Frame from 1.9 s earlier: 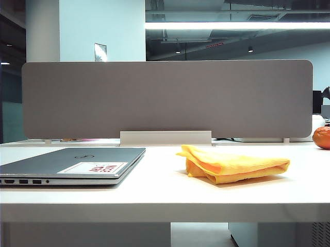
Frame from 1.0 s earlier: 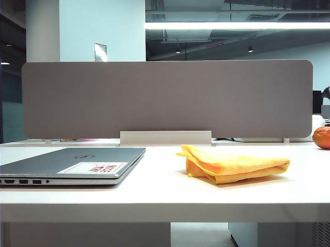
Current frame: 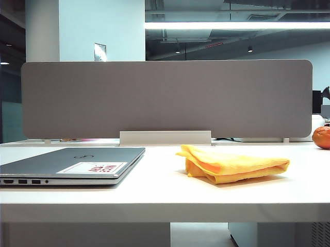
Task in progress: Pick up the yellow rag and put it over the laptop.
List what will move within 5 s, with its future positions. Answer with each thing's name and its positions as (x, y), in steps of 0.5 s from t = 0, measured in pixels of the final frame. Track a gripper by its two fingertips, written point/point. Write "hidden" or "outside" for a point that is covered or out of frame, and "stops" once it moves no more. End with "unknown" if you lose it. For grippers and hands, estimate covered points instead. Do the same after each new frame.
yellow rag: (230, 166) (230, 166) (230, 166) (230, 166) (230, 166) (229, 165) (226, 162) (209, 138) (160, 126) (114, 137) (93, 145)
robot's left gripper: outside (16, 39)/(16, 38) (111, 86)/(111, 86) (157, 116)/(168, 112) (170, 140)/(200, 131) (177, 155)/(213, 146) (194, 162)/(208, 159) (202, 131)/(203, 130) (157, 92)/(158, 91) (94, 128)/(96, 128) (69, 136)/(76, 135)

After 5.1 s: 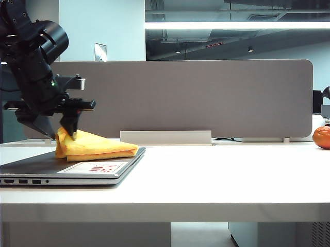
yellow rag: (92, 146) (84, 148) stops
robot's left gripper: (56, 137)/(76, 138) (32, 126)/(67, 131) (31, 82)/(34, 82) outside/(0, 60) outside outside outside outside outside outside outside

